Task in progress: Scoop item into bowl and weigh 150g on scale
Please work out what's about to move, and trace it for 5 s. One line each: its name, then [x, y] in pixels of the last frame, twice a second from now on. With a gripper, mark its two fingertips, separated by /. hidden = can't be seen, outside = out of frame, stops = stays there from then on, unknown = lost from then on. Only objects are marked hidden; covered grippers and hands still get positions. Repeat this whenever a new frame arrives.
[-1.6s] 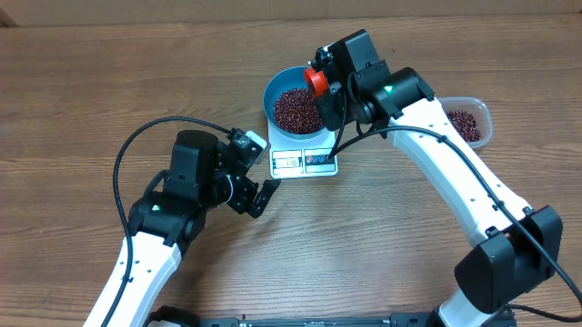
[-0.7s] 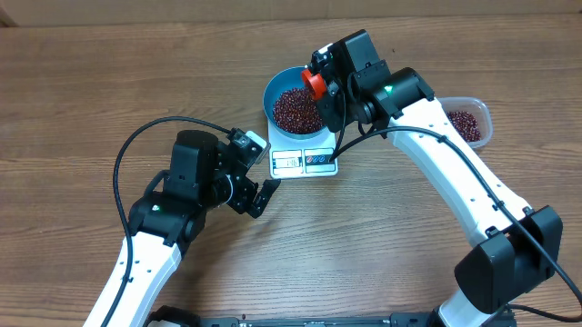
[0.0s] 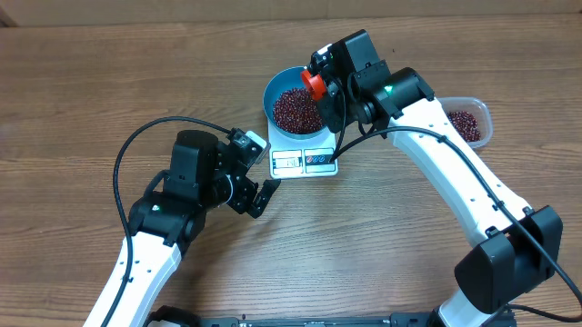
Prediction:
orange scoop: [317, 85] [320, 84] [323, 82] [326, 81] [327, 77] [322, 77] [317, 82] [317, 88] stops
robot's right gripper: [329, 105]/[329, 105] [329, 105]/[329, 105] [326, 106]/[326, 106] [343, 97]/[343, 97] [351, 93]/[351, 93] [335, 96]/[335, 96] [329, 98]/[329, 98] [329, 106]/[329, 106] stops

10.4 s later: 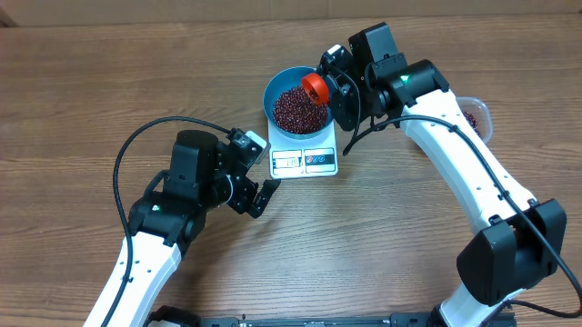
orange scoop: [319, 90] [314, 92] [313, 91] [313, 90] [313, 90] [313, 90] [320, 86] [319, 86] [327, 82] [357, 68] [392, 78]
robot's right gripper: [335, 106]/[335, 106] [329, 108]/[329, 108] [327, 108]/[327, 108] [328, 106]/[328, 106] [328, 106]/[328, 106] [328, 106]/[328, 106] [334, 103]/[334, 103] [333, 103]/[333, 103] [329, 105]/[329, 105] [361, 89]/[361, 89] [453, 83]/[453, 83]

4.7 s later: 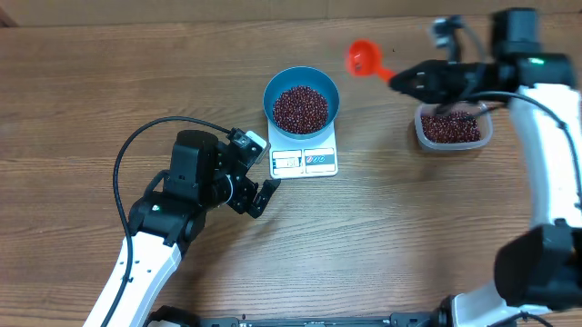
orange scoop: [369, 62] [408, 89] [446, 116] hidden hidden [438, 130] [434, 131] stops
robot's right gripper: [396, 83]/[396, 83] [480, 91]/[480, 91] [479, 123]/[479, 123] [474, 131]/[475, 131] [456, 122]/[457, 123] [433, 119]/[447, 131] [439, 118]/[464, 142] [446, 121]/[486, 144] [440, 133]/[484, 148] [426, 132]/[478, 124] [413, 177]/[461, 168]

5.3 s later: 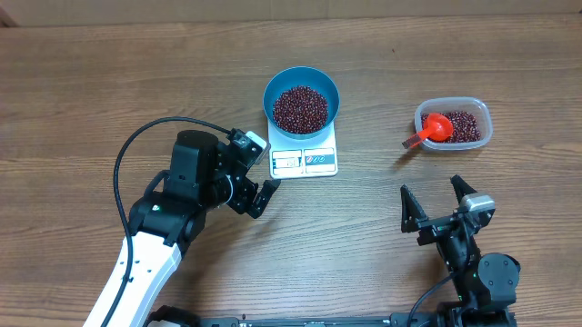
robot's left gripper: [241, 156]/[277, 184] [241, 156]/[277, 184] [241, 156]/[277, 184] [238, 165]/[274, 191] [182, 135]/[233, 158] [152, 165]/[208, 178] [163, 184]/[213, 194] stops

